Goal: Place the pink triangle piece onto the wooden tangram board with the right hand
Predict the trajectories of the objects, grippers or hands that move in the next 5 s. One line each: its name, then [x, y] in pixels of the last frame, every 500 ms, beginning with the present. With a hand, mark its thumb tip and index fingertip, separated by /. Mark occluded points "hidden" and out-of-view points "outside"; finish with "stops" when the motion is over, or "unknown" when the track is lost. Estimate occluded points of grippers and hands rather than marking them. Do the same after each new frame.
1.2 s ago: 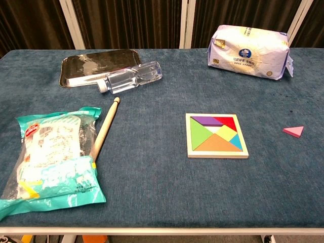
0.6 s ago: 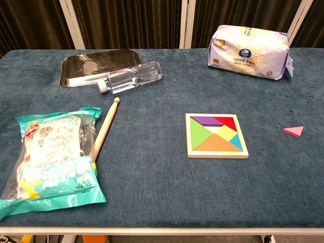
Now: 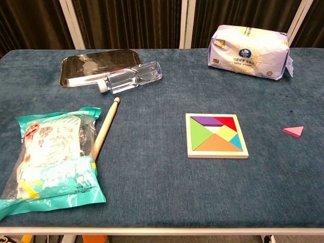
pink triangle piece: [295, 131] [295, 131] [295, 131] [295, 131] [295, 131] [295, 130] [278, 121] [246, 117] [227, 123] [219, 124] [215, 125]
right robot hand: outside [313, 136]/[287, 97] [301, 141]/[277, 112] [298, 140]/[281, 122] [299, 139]/[288, 127] [299, 137]/[290, 126] [283, 128]/[275, 117] [250, 124]/[243, 113] [229, 130]/[224, 118] [221, 131]/[217, 119] [217, 132]/[212, 121]

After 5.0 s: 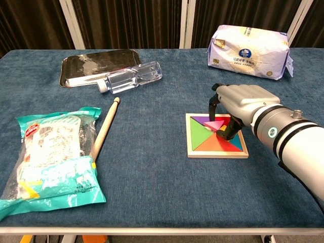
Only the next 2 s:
right robot hand: [217, 132]/[212, 121] [215, 134]/[212, 122] [215, 131]/[208, 112] outside outside

